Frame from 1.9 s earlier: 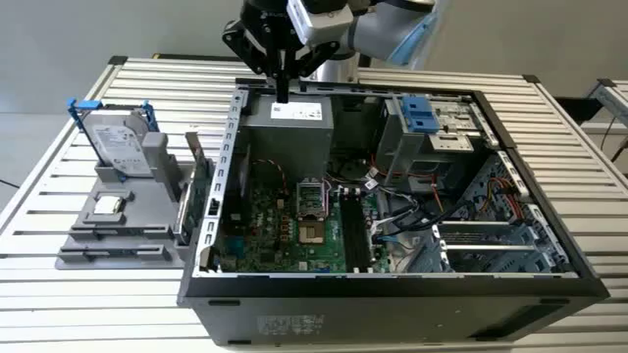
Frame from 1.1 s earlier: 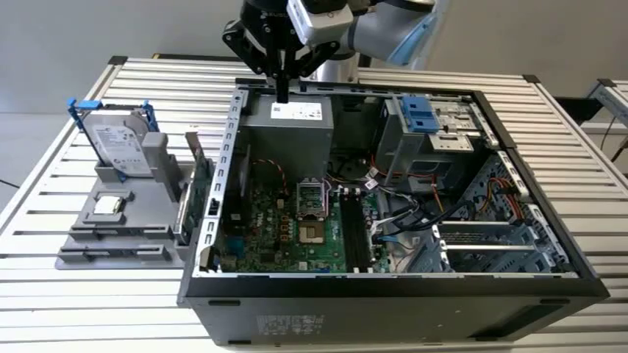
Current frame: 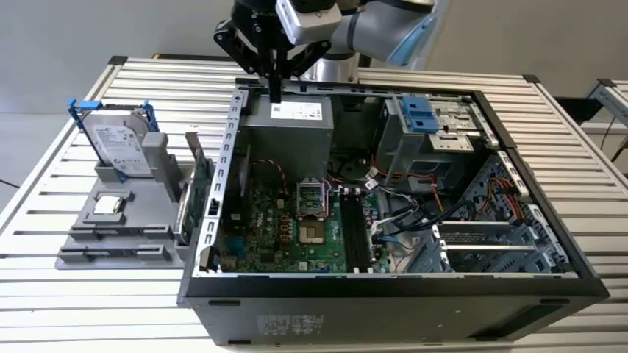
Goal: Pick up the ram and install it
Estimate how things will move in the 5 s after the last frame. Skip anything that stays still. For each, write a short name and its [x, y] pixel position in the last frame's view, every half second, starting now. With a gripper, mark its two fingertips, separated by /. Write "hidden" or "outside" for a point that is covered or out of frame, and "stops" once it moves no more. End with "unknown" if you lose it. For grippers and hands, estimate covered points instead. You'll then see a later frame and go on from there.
gripper: [277, 98]/[277, 98] [272, 98]/[272, 98] [268, 98]/[268, 98] [265, 98]/[265, 98] [261, 98]/[261, 98] [259, 98]/[259, 98] [257, 98]/[257, 98] [255, 98]/[255, 98] [253, 98]/[253, 98] [250, 98]/[250, 98] [246, 98]/[246, 98]

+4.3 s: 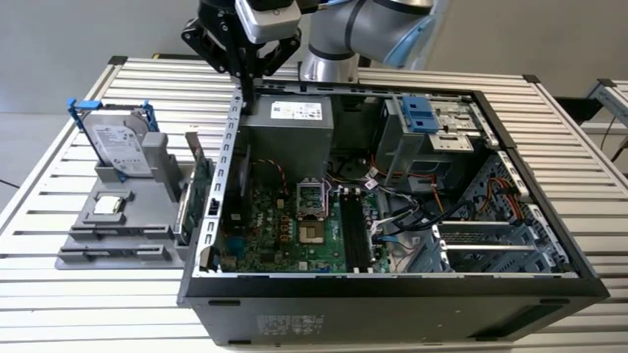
gripper: [251, 98]/[251, 98] [248, 98]/[248, 98] [244, 98]/[244, 98] [239, 97]/[239, 97] [235, 98]/[235, 98] [230, 98]/[230, 98] [226, 98]/[226, 98] [222, 98]/[222, 98] [218, 98]/[218, 98] [215, 98]/[215, 98] [213, 98]/[213, 98]

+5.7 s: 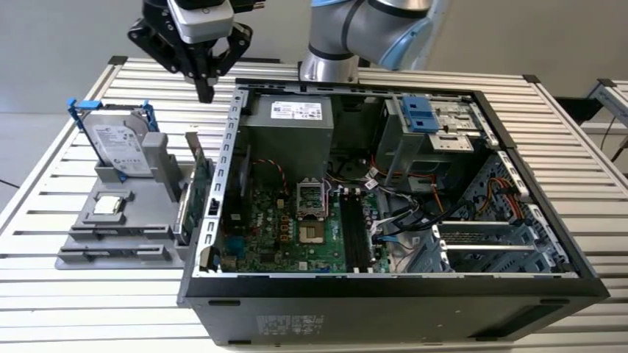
gripper: [209, 98]/[209, 98] [206, 98]/[206, 98] [201, 98]/[201, 98] [196, 99]/[196, 99] [190, 99]/[190, 99] [185, 99]/[185, 99] [181, 99]/[181, 99] [177, 99]/[177, 99] [172, 99]/[172, 99] [169, 99]/[169, 99] [165, 99]/[165, 99]

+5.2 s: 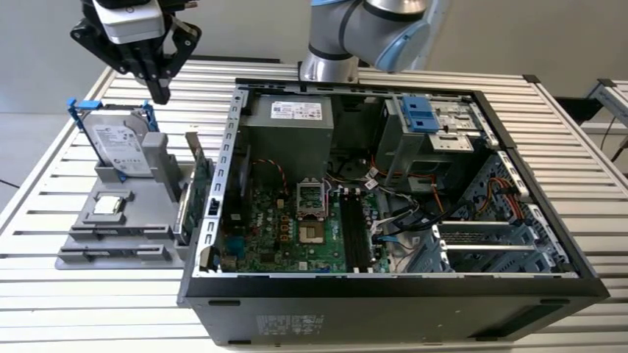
gripper: [164, 99]/[164, 99] [159, 99]/[159, 99] [153, 99]/[153, 99] [146, 99]/[146, 99] [139, 99]/[139, 99] [132, 99]/[132, 99] [125, 99]/[125, 99] [118, 99]/[118, 99] [111, 99]/[111, 99] [107, 99]/[107, 99] [104, 99]/[104, 99]

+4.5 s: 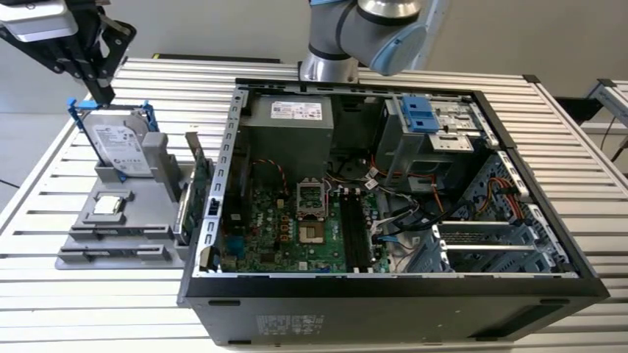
gripper: [107, 99]/[107, 99] [104, 99]/[104, 99] [101, 99]/[101, 99] [96, 98]/[96, 98] [91, 98]/[91, 98] [87, 98]/[87, 98] [87, 98]/[87, 98] [86, 100]/[86, 100] [85, 102]/[85, 102] [83, 105]/[83, 105] [82, 107]/[82, 107]

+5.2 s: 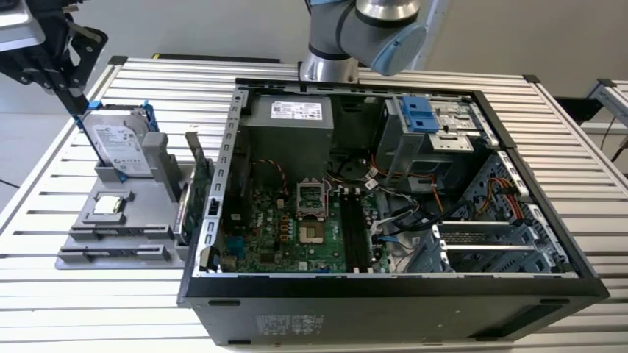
gripper: [81, 108]/[81, 108] [79, 111]/[79, 111] [78, 114]/[78, 114] [75, 117]/[75, 117] [73, 121]/[73, 121] [71, 124]/[71, 124] [69, 128]/[69, 128] [66, 133]/[66, 133] [63, 137]/[63, 137] [59, 142]/[59, 142] [56, 147]/[56, 147]

